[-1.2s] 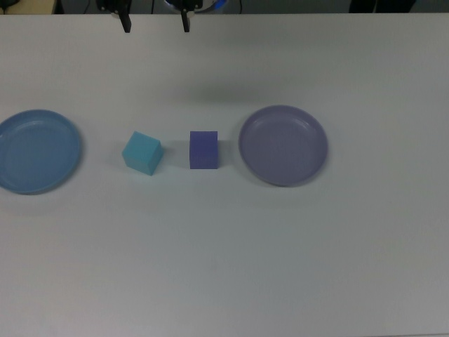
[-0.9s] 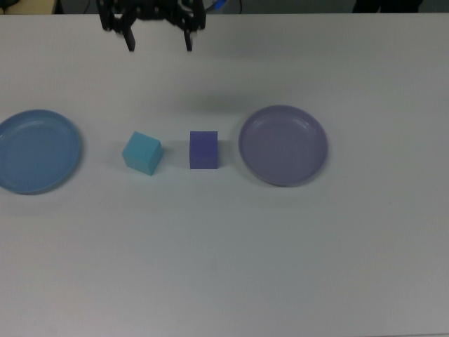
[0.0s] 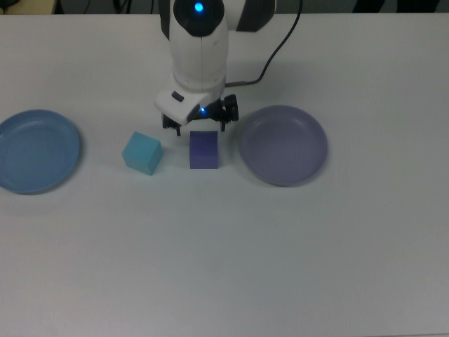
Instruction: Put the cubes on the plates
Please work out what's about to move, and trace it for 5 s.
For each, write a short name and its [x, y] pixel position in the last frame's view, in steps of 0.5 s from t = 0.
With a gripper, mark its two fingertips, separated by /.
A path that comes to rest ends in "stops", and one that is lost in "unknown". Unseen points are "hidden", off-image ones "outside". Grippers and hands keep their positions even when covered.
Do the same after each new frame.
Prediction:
purple cube: [203, 150] [205, 148] [224, 142] [272, 134] stops
light blue cube: [143, 153] [143, 153] [143, 153] [143, 153] [143, 153] [143, 153] [142, 154] [132, 156] [78, 152] [31, 144] [31, 149]
gripper: [181, 133]/[221, 129] [187, 147]/[219, 143] [205, 133]/[231, 129] [262, 125]/[287, 121] [256, 124]/[297, 121] [151, 114]/[194, 125] [130, 144]/[166, 160] [118, 150]/[150, 164] [72, 153]/[96, 164] [12, 138]/[37, 148] [16, 118]/[59, 133]

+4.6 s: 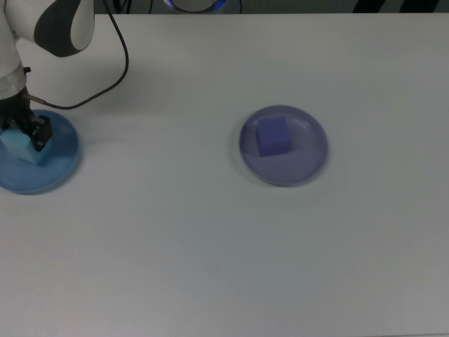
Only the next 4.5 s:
light blue cube: [26, 143] [32, 150] stops
gripper: [11, 138]/[39, 149] [34, 112]/[78, 125] [146, 52]/[197, 60] [142, 49]/[194, 57] [159, 50]/[211, 56] [169, 50]/[221, 54] [163, 49]/[215, 53] [163, 46]/[215, 51] [165, 46]/[217, 50] [168, 47]/[219, 50]

